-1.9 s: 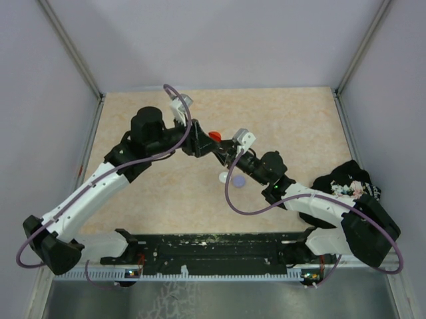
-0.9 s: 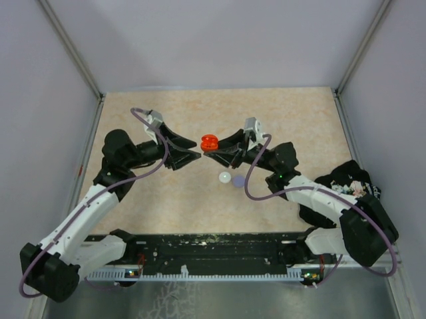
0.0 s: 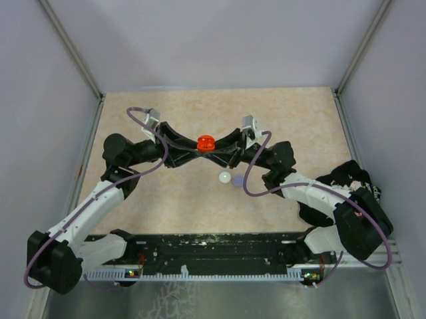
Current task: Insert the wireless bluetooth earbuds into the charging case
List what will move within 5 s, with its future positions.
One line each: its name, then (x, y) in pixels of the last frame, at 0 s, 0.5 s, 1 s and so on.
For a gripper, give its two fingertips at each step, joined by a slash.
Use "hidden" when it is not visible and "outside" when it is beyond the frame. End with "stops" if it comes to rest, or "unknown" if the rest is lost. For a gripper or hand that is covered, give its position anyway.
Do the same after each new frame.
orange charging case: (206, 144) (204, 144) (204, 148) (202, 149) (201, 148) (201, 149) (200, 148) (199, 146) (197, 146) stops

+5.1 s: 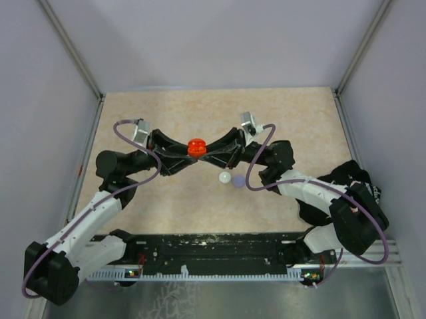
orange charging case: (196, 148) (196, 148) (192, 149) (188, 150) (186, 151) (184, 153) (185, 154) (185, 155) stops
robot's left gripper: (196, 149)/(197, 158) (196, 151)/(197, 155) (191, 149)/(193, 153) (186, 154)/(188, 156) (182, 156)/(185, 159) (182, 157)/(185, 159) (183, 158)/(186, 161) stops
robot's right gripper: (198, 154)/(198, 150) (198, 155)/(198, 151) (205, 153)/(208, 145) (235, 159)/(244, 155) (263, 157)/(272, 156) (269, 163)/(275, 162) (270, 164)/(275, 163) (270, 163)/(273, 163) (267, 162)/(270, 161) (263, 162)/(268, 161) (258, 158)/(267, 155)

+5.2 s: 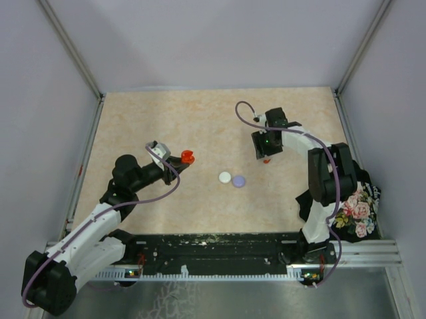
orange charging case: (188, 157) (188, 158) (188, 158) (188, 158) (188, 158) (188, 157) (189, 152) (190, 144) (190, 141) stops
robot's left gripper: (186, 161)/(188, 163) (187, 161)/(189, 164) (187, 162)/(189, 165) (187, 162)/(189, 165) (187, 162)/(189, 165) (187, 162)/(189, 165) (187, 155)/(189, 158) (189, 148)/(192, 151) (191, 142)/(193, 146) stops
robot's right gripper: (258, 158)/(268, 155) (260, 164)/(270, 161) (262, 168)/(270, 166) (263, 163)/(268, 162) (262, 162)/(266, 162) (258, 161)/(261, 161) (239, 139)/(242, 138) (216, 128)/(219, 128) (190, 138)/(192, 136) (186, 139)/(188, 137) (186, 140)/(187, 138)

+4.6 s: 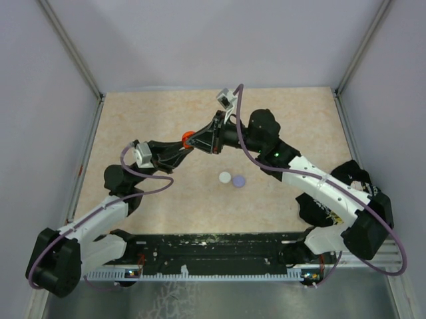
orange charging case: (189, 140) (188, 140) (188, 140) (188, 140) (189, 141) (189, 143) (192, 147) (194, 154) (195, 154) (194, 154) (200, 163)
orange earbud: hidden hidden hidden hidden hidden (190, 143) (194, 145) (196, 153) hidden hidden hidden
robot's left gripper: (190, 142)/(192, 146) (190, 142)/(192, 146) (190, 142)/(192, 146) (190, 143)/(192, 147) (190, 144)/(192, 148) (190, 146)/(192, 150) (192, 149)/(193, 153) (193, 156)/(195, 160) (195, 155)/(196, 159) (193, 155)/(195, 158) (196, 170)/(198, 170)
robot's right gripper: (186, 141)/(187, 139) (185, 140)/(187, 138) (186, 139)/(187, 138) (187, 139)/(188, 137) (189, 140)/(191, 138) (190, 140)/(193, 137) (195, 138)/(201, 132) (193, 146)/(199, 138) (193, 154)/(194, 147) (198, 152)/(202, 142) (231, 155)/(251, 148)

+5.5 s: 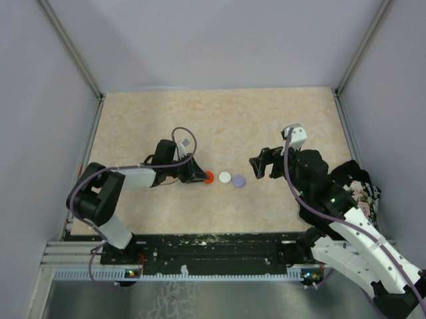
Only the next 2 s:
robot's left gripper: (207, 179)/(209, 178) (207, 181)/(218, 176) (174, 169)/(193, 164) (138, 169)/(158, 165) (130, 165)/(153, 164)
robot's right gripper: (251, 158)/(274, 152) (254, 164)/(277, 158) (267, 164)/(292, 160) (285, 162)/(312, 162) (286, 160)/(312, 163)

